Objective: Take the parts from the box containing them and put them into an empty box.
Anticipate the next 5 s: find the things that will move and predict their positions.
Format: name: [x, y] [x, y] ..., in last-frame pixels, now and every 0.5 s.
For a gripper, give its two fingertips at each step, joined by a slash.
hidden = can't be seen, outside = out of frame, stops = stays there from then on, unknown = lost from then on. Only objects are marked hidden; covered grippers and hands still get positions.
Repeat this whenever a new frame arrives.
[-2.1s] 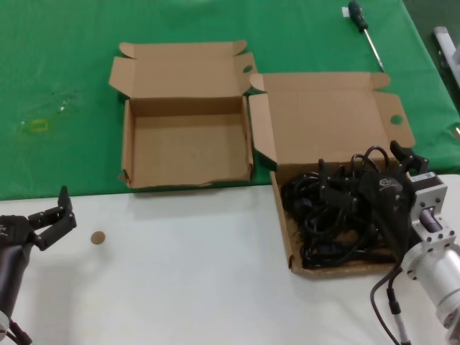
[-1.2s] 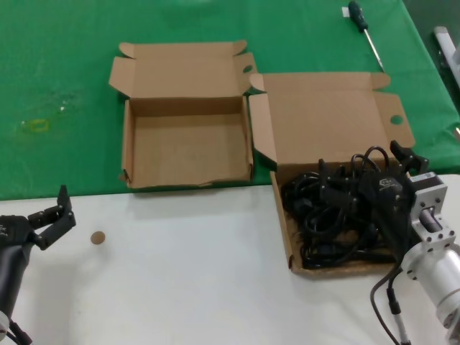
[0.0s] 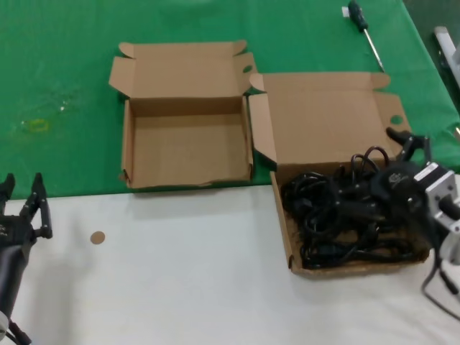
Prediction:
bundled black power cord: [343, 193] [343, 193] [343, 193] [343, 193] [343, 193] [342, 192] [342, 191] [346, 183] [324, 164] [265, 148] [206, 132]
robot's left gripper: [11, 181]/[43, 179] [22, 179]/[33, 178] stops
robot's right gripper: [332, 176]/[391, 132] [356, 191]/[387, 121] [369, 216]/[363, 143] [362, 222]/[343, 158] [362, 215]/[343, 159] [353, 211]/[340, 177] [346, 207]/[340, 191] [353, 199]/[351, 189] [330, 158]/[329, 147] [255, 131]/[254, 119] [207, 139]/[206, 128]

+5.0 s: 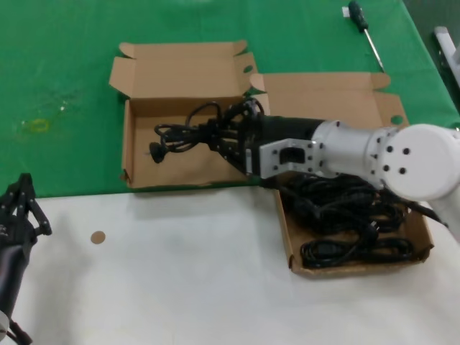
bundled black power cord: [206, 132] [199, 137] [196, 134] [196, 138] [196, 141] [195, 145] stops
robot's left gripper: [25, 179]/[31, 178] [25, 179]/[31, 178] [25, 179]/[31, 178] [25, 179]/[31, 178] [25, 179]/[31, 178] [24, 179]/[31, 178] [18, 180]/[37, 178] [3, 184]/[50, 181] outside/[60, 184] outside/[65, 187] outside/[65, 187]
robot's right gripper: [207, 139]/[206, 128] [198, 144]/[197, 133] [195, 140]/[194, 130] [196, 145]/[194, 125] [197, 150]/[193, 106] [199, 157]/[196, 95] [200, 160]/[215, 91] [214, 158]/[249, 95] [241, 156]/[293, 106] [281, 157]/[344, 124] [322, 163]/[390, 145]

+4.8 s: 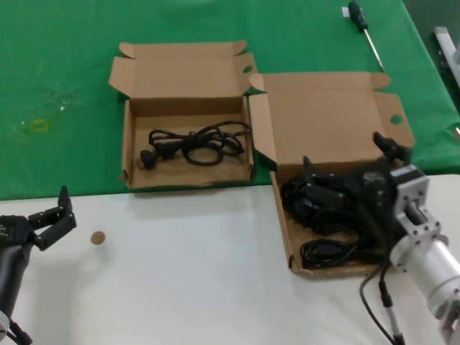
robot's right gripper: [309, 161]/[376, 138] [323, 163]/[392, 146] stops

